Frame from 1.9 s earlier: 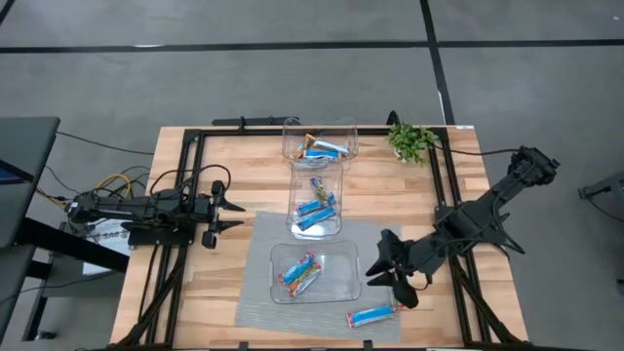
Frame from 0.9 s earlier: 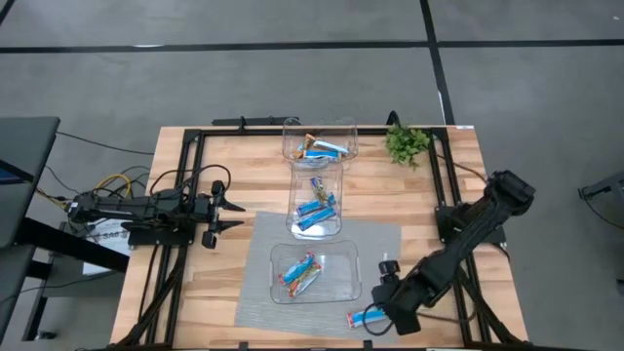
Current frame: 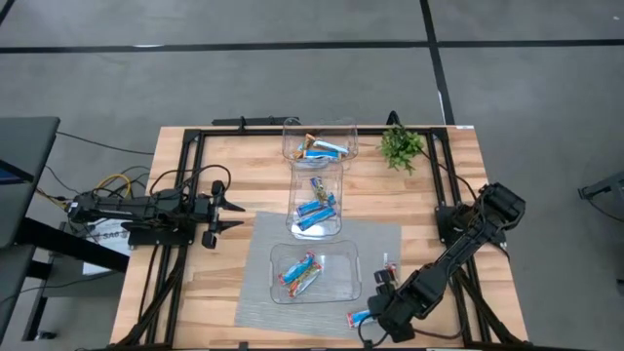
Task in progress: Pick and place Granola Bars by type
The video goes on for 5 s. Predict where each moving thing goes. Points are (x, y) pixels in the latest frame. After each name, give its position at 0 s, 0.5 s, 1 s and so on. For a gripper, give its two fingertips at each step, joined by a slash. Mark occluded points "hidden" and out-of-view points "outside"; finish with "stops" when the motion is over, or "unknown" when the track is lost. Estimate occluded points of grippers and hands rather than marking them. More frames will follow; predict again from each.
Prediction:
blue granola bar: (371, 316) (370, 317) (371, 318) (365, 330) (345, 321) (332, 301) (322, 276) (321, 270) (328, 277) stops
robot's right gripper: (382, 316)/(378, 304) (382, 320)/(378, 308) (381, 320)/(379, 314) (376, 330)/(374, 326) (352, 328)/(350, 323) (340, 310)/(338, 305) (330, 273)/(329, 269) (330, 268)/(329, 264) (333, 275)/(332, 265) (353, 307)/(352, 299) (408, 322)/(413, 314)

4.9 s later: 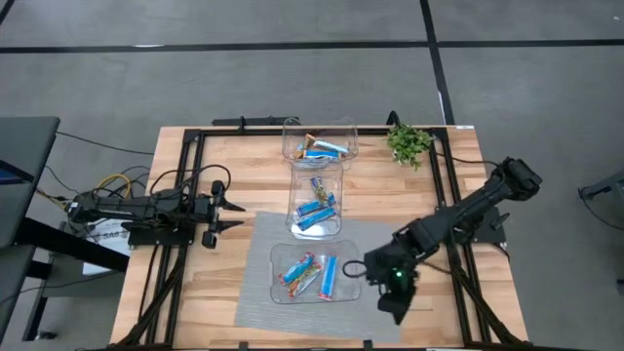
green and red granola bar: hidden (394, 286) (394, 286) (394, 286) (392, 286) (388, 280) (374, 264) (356, 255) (337, 268) (318, 281) (311, 288)
robot's right gripper: (398, 325)/(401, 318) (405, 284)/(414, 279) (402, 284)/(411, 281) (393, 291)/(400, 288) (390, 291)/(396, 288) (385, 292)/(388, 290) (372, 270)/(374, 269) (357, 259)/(358, 257) (323, 277)/(324, 275) (316, 279)/(317, 275) (318, 265)/(319, 262)

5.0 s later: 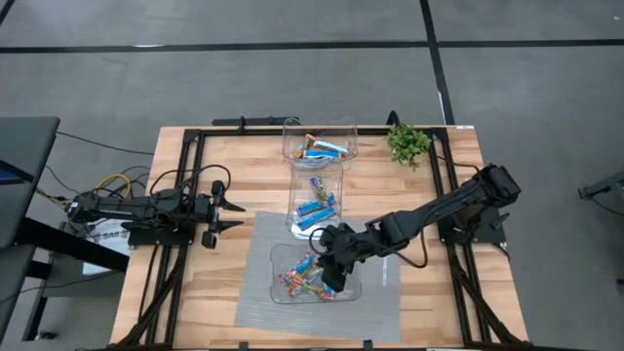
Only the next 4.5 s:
robot's right gripper: (318, 265)/(319, 262) (340, 234)/(341, 231) (381, 241)/(380, 237) (397, 252)/(394, 249) (404, 257)/(401, 254) (404, 252)/(401, 248) (400, 246)/(398, 243) stops

